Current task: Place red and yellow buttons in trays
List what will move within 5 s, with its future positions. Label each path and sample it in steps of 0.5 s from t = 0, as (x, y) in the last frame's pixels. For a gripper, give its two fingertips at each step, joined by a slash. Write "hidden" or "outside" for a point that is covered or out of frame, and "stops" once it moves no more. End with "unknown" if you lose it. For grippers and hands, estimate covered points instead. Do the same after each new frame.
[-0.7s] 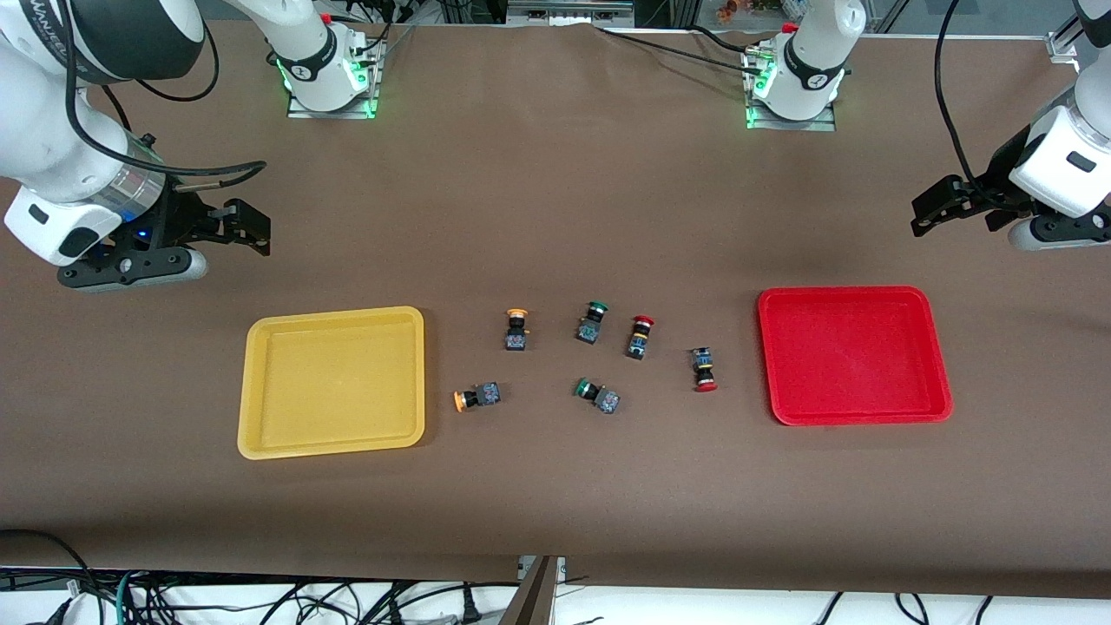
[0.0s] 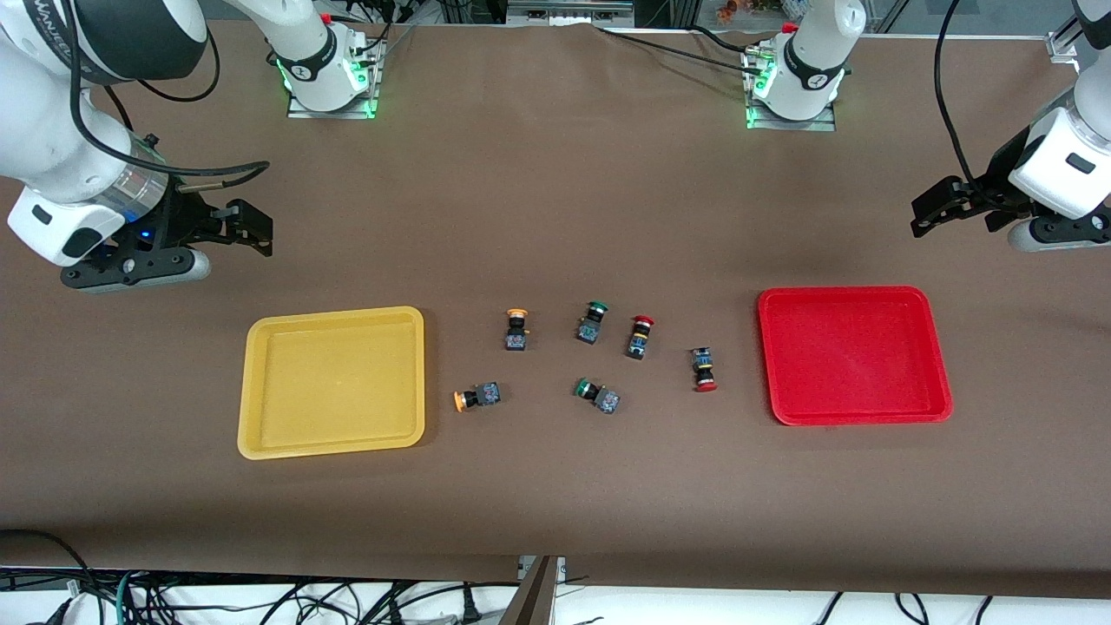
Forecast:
yellow push button: (477, 396) (477, 396) (477, 396) (477, 396) (477, 396) (477, 396) hidden hidden hidden hidden (328, 394)
red push button: (703, 368) (703, 368) (703, 368) hidden hidden hidden hidden (849, 359) (836, 359) hidden (830, 359)
robot's left gripper: (914, 231)/(982, 226) (870, 246)/(934, 244) (754, 330)/(808, 336) (704, 368)/(752, 375) (681, 364)/(726, 371) (682, 360)/(709, 364) (717, 354)/(734, 356) (826, 355)/(843, 358) (822, 355)/(838, 359) (808, 351)/(849, 362) (689, 338)/(735, 353)
robot's right gripper: (199, 261)/(266, 252) (212, 263)/(278, 252) (368, 315)/(421, 296) (447, 379)/(479, 343) (465, 412)/(482, 369) (474, 420)/(488, 377) (478, 417)/(487, 387) (464, 406)/(472, 385) (355, 418)/(367, 396) (318, 405)/(339, 379) (378, 379)/(421, 356)

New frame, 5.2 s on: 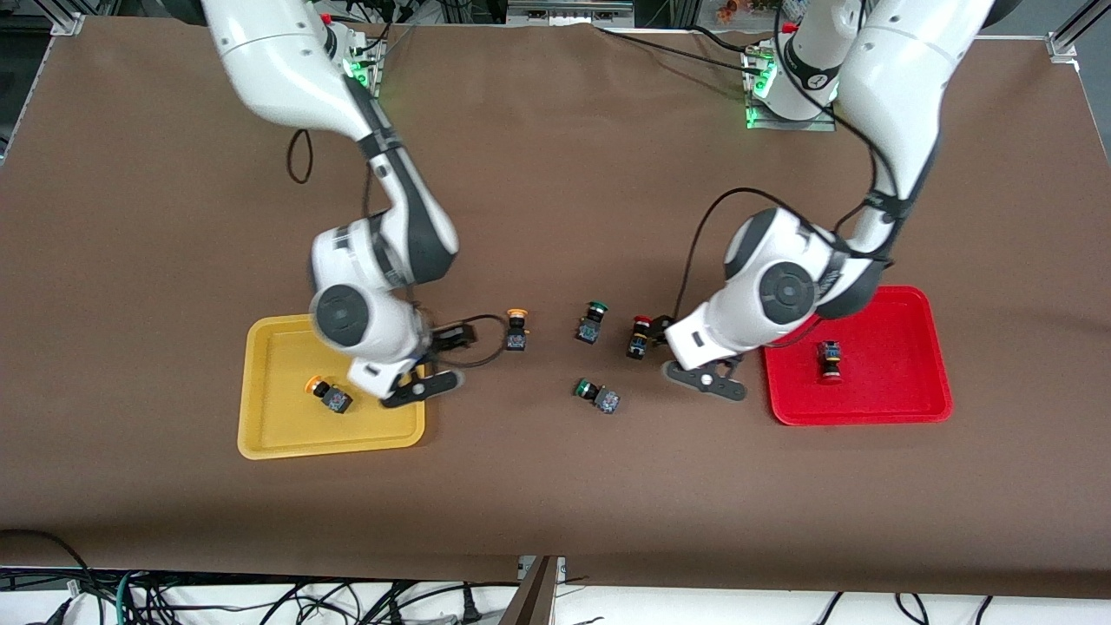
yellow push button: (516, 330) hidden hidden hidden hidden (390, 370) stops
red push button: (639, 337) hidden hidden (802, 335) (839, 338) (878, 346) stops
robot's left gripper: (652, 342)/(697, 358) (617, 340)/(660, 355) (624, 344)/(643, 349) (710, 341)/(728, 344) (839, 348)/(857, 353) (874, 355)/(891, 361) (857, 357)/(900, 373) (932, 323)/(999, 341) (982, 279)/(1059, 289) (949, 240)/(1025, 244) (938, 234)/(1012, 239)
robot's right gripper: (420, 357)/(466, 344) (493, 333)/(538, 336) (511, 333)/(533, 335) (455, 348)/(476, 347) (390, 367)/(411, 363) (358, 378)/(404, 369) (323, 346)/(377, 338) (233, 268)/(296, 265) (213, 241)/(277, 237) (204, 241)/(268, 236) (184, 243)/(252, 239)

